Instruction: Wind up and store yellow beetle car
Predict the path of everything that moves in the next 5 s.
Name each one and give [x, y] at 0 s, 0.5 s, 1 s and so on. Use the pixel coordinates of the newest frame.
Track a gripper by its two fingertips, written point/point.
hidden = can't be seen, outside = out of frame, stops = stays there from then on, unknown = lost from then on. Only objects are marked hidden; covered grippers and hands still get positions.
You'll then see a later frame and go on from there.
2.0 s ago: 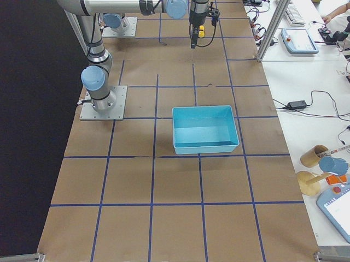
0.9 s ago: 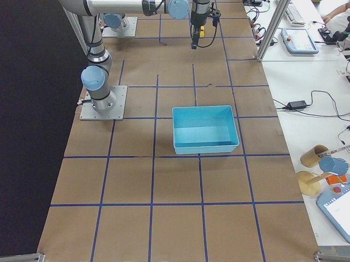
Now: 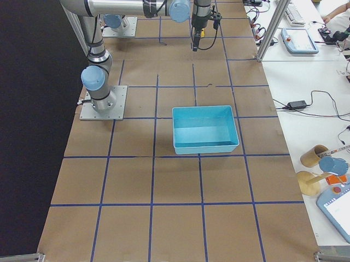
robot's left gripper: outside [200, 2]/[188, 3] [207, 12]/[195, 12] [208, 22]/[197, 22] [207, 26]/[196, 26] [207, 29]/[196, 29] [205, 29]/[198, 29] [206, 26]/[200, 26] [205, 27]/[200, 27] [204, 31]/[198, 31] [203, 32]/[198, 32]
robot's right gripper: [196, 40]/[195, 51] [198, 39]/[197, 50] [200, 40]/[198, 51] [201, 41]/[200, 51] [203, 42]/[201, 52] [204, 43]/[202, 54] [206, 44]/[205, 55] [207, 45]/[206, 56] [205, 48]/[204, 58] stops

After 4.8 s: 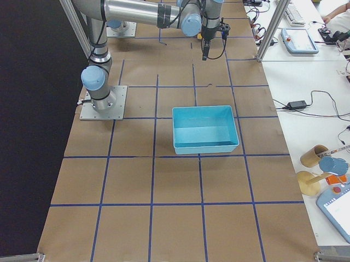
robot's right gripper: [205, 49]/[204, 60] [205, 49]/[204, 60] [206, 49]/[204, 60] [206, 48]/[204, 58] [205, 46]/[204, 57] [200, 44]/[199, 55] [196, 42]/[194, 53] stops

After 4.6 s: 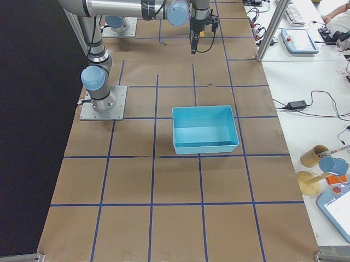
robot's left gripper: [204, 29]/[198, 29] [204, 28]/[198, 28] [204, 28]/[198, 28] [204, 27]/[198, 27] [203, 26]/[198, 26] [203, 25]/[198, 25] [203, 23]/[198, 24] [203, 23]/[198, 23] stops

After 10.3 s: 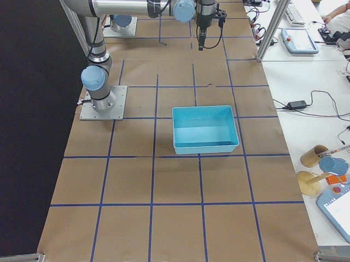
yellow toy beetle car: hidden hidden hidden hidden hidden hidden hidden hidden hidden [199, 29] [200, 41]
robot's left gripper: [201, 14]/[196, 14] [201, 13]/[196, 13] [201, 13]/[196, 13] [200, 13]/[195, 13] [200, 13]/[195, 13] [200, 13]/[195, 13] [203, 11]/[193, 11] [203, 12]/[193, 13] [200, 10]/[191, 14] outside/[186, 6] outside

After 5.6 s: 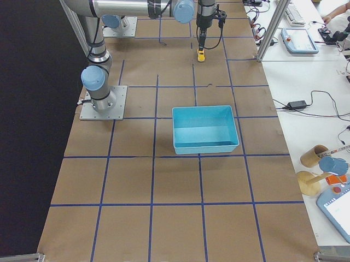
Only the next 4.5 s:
yellow toy beetle car: [201, 55] [202, 65] [203, 75] stops
robot's right gripper: [202, 39]/[201, 50] [204, 42]/[205, 54] [206, 50]/[211, 61] [203, 56]/[214, 66] [202, 57]/[218, 63] [202, 50]/[219, 51] [199, 52]/[214, 53] [200, 60]/[214, 61] [199, 68]/[213, 68] [200, 72]/[213, 72]

